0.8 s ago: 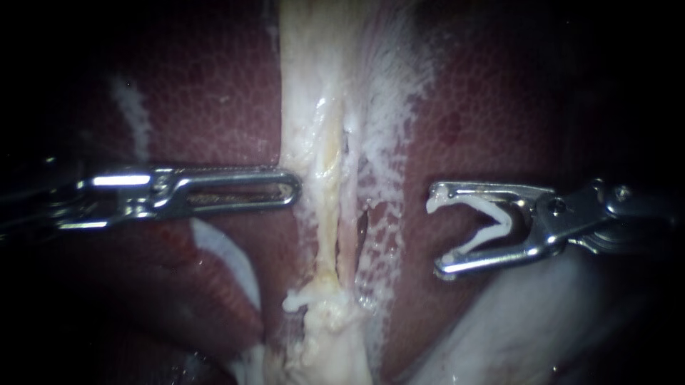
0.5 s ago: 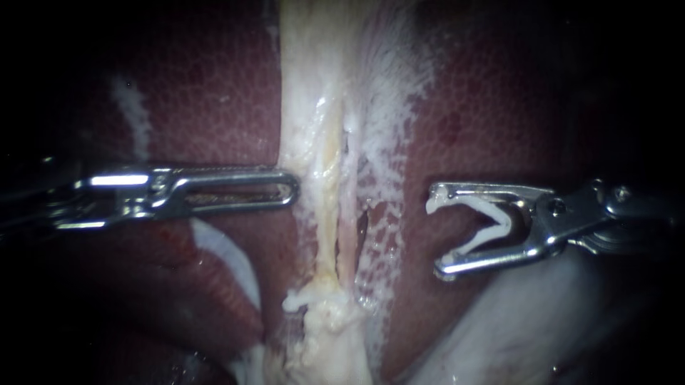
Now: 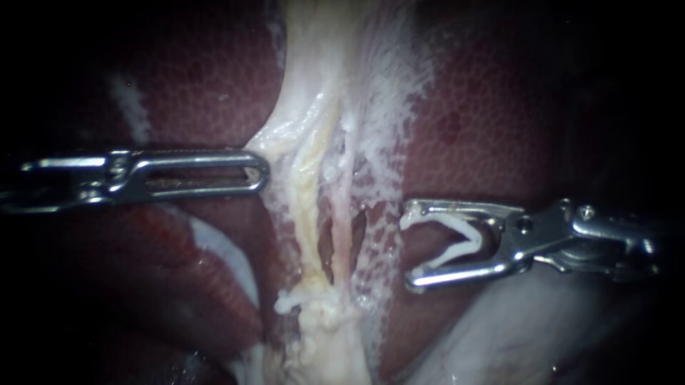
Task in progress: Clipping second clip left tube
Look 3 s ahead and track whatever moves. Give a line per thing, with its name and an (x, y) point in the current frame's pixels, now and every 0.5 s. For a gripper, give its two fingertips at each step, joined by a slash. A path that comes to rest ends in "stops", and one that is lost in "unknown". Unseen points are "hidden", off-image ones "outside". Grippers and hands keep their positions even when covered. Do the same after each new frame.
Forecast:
white surgical clip: (444, 241) (383, 278) (357, 284) (331, 291) (305, 297) (300, 289) (294, 281)
left gripper: (268, 173)/(265, 169) (262, 181)/(260, 178) (264, 185)/(262, 181) (265, 189)/(263, 185) stops
right gripper: (406, 207)/(408, 284) (347, 246)/(347, 312) (326, 253)/(322, 319) (305, 261)/(297, 326) (285, 268)/(272, 333) (273, 276)/(264, 312) (262, 283)/(256, 292)

